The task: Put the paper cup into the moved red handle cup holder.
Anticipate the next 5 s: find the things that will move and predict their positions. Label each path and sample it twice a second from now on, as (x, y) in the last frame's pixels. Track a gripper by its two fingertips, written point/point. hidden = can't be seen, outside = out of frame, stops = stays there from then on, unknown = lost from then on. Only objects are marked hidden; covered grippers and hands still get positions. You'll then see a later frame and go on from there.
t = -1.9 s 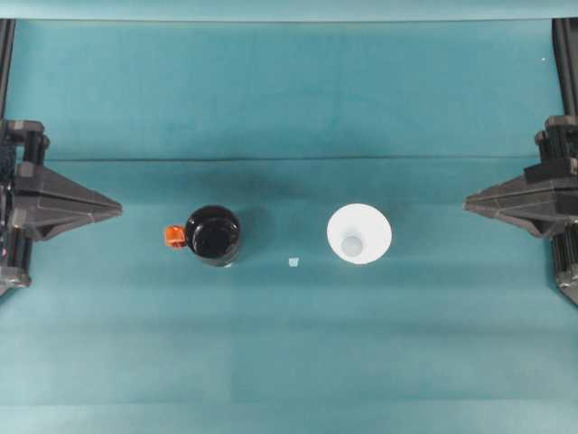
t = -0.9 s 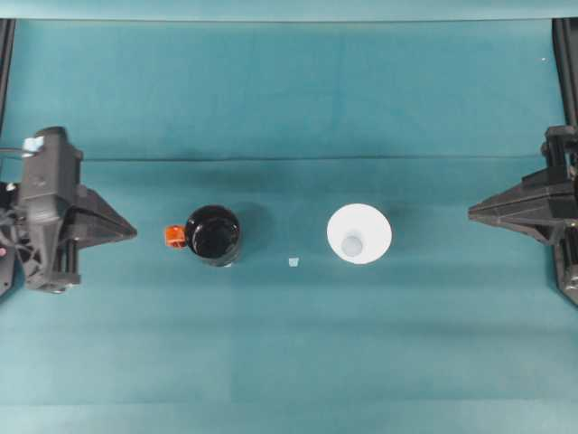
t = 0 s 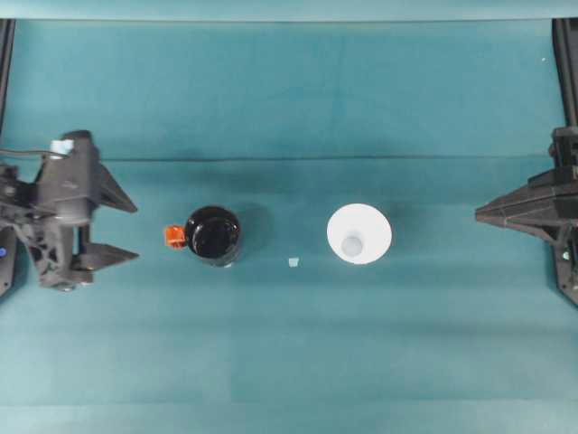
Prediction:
black cup holder with red handle: (210, 236) (210, 236) (210, 236) (210, 236) (210, 236) (211, 236) (213, 234) (215, 225) (208, 211) (240, 204) (271, 208)
robot's left gripper: (145, 204)/(145, 262) (178, 209)/(181, 265) (184, 207)/(188, 261) (189, 210)/(193, 263) (189, 210)/(192, 263) (189, 217)/(192, 256) (192, 229)/(193, 245) (196, 222)/(197, 239) (182, 200)/(182, 218) (208, 196)/(209, 214) (250, 197)/(250, 215)

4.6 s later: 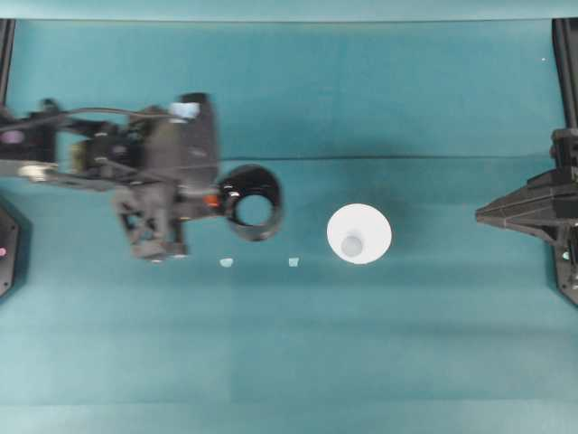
black cup holder with red handle: (247, 203) (276, 209) (280, 232) (275, 242) (277, 254) stops
robot's left gripper: (221, 195)/(221, 214) (251, 200)/(251, 219) (259, 223)/(258, 240) (255, 236)/(255, 252) (257, 248)/(257, 264) (262, 247)/(261, 264) (261, 248)/(261, 264) (261, 248)/(261, 264) (261, 245)/(260, 267) (264, 231)/(262, 281) (257, 217)/(254, 271)

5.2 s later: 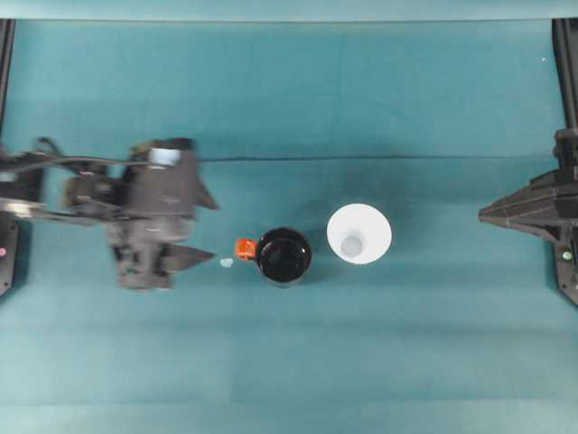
white paper cup: (359, 234) (359, 234) (359, 234) (359, 234) (359, 234) (359, 234) (359, 234) (363, 230) (360, 221) (356, 211) (330, 207)
robot's left gripper: (231, 208)/(227, 264) (185, 204)/(179, 261) (183, 204)/(177, 262) (177, 204)/(172, 261) stops
robot's right gripper: (483, 214)/(483, 214) (483, 204)/(483, 204) (476, 211)/(478, 192) (431, 229)/(443, 173) (369, 222)/(392, 171) (363, 231)/(387, 185) (365, 234)/(388, 192) (370, 220)/(373, 215) (369, 222)/(369, 222) (369, 195)/(369, 195) (336, 182)/(336, 181)

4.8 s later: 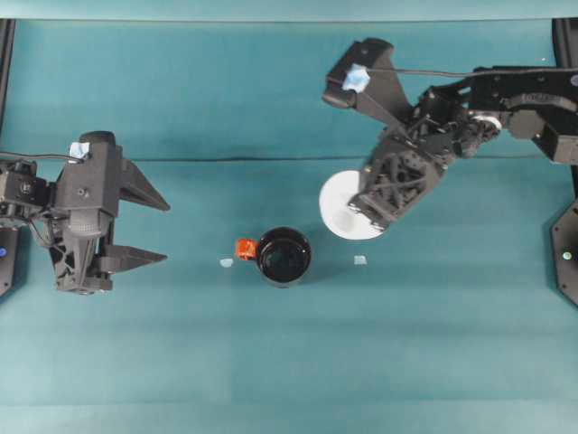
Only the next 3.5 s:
white paper cup: (354, 205) (294, 209) (291, 231) (289, 242) (286, 251) (281, 254) stops
robot's right gripper: (361, 187)/(362, 187) (301, 186)/(302, 186) (297, 208)/(297, 208) (297, 221)/(297, 220) (294, 230)/(294, 230) (288, 232)/(288, 232) (287, 237)/(292, 227) (276, 255)/(296, 214)

